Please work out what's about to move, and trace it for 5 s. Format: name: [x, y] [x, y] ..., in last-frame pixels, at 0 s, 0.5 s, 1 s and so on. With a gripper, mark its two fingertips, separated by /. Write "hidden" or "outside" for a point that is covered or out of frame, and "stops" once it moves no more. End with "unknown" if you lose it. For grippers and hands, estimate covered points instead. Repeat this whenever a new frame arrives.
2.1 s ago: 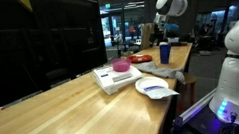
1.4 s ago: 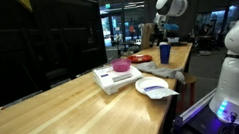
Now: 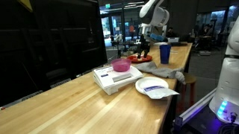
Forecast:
pink plastic bowl: [121, 65] [121, 65] [121, 65] [121, 65] [121, 65] [121, 65] [121, 65] [123, 65] [125, 65] [128, 64] [132, 60]
gripper: [145, 58]/[139, 59] [140, 59]/[134, 59] [136, 57]/[129, 56] [133, 56]/[126, 56] [131, 56]/[124, 55] [132, 58]/[125, 57] [134, 61]/[128, 61] [133, 63]/[129, 63] [132, 64]/[131, 64] [133, 63]/[132, 63] [138, 58]/[137, 58]

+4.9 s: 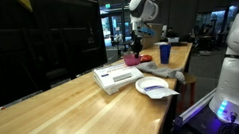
pink plastic bowl: [132, 60] [134, 62] [135, 63] [134, 63] [132, 63] [129, 62] [127, 61] stops
gripper: [137, 58]/[137, 58] [140, 58]/[140, 58] [141, 62]/[141, 62] [139, 63]/[138, 63] [137, 62]/[137, 62] [135, 61]/[134, 61] [133, 61]/[132, 61] [132, 60]/[132, 60] [132, 61]/[132, 61] [133, 61]/[130, 61] [133, 60]/[126, 60]

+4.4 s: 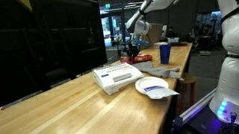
gripper: [133, 61]/[130, 61] [133, 60]/[127, 60] [132, 60]/[125, 60] [131, 59]/[125, 60] [132, 56]/[127, 58] [128, 55]/[123, 57] [129, 54]/[124, 55] [133, 56]/[130, 57] [135, 59]/[133, 60] [135, 61]/[133, 61] [133, 61]/[130, 62]

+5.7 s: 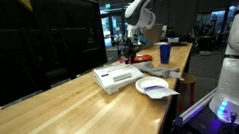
gripper: [132, 64]/[127, 64] [131, 66]/[127, 66] [128, 65]/[126, 65] [127, 65]/[126, 65] [126, 65]/[126, 65] [125, 62]/[124, 62] [124, 61]/[122, 61] [126, 61]/[121, 60] [128, 63]/[122, 62] [129, 65]/[123, 64] [129, 67]/[124, 66]

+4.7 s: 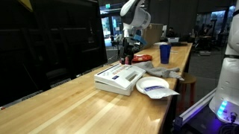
gripper: [129, 65]/[123, 65] [129, 68]/[124, 67] [127, 67]/[124, 67] [124, 65]/[124, 65] [122, 63]/[122, 63] [126, 61]/[126, 61] [133, 56]/[133, 56] [140, 58]/[142, 57] [139, 59]/[144, 56] [135, 61]/[147, 55] [133, 62]/[148, 55]

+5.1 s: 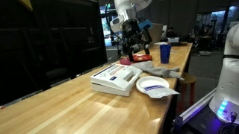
gripper: [133, 62]/[148, 55] [135, 67]/[150, 61] [135, 67]/[150, 62] [135, 67]/[150, 61] [134, 66]/[151, 60] [134, 68]/[151, 64] [134, 73]/[150, 72] [134, 75]/[150, 75] [131, 75]/[147, 77] [133, 78]/[149, 80] [132, 77]/[148, 79]

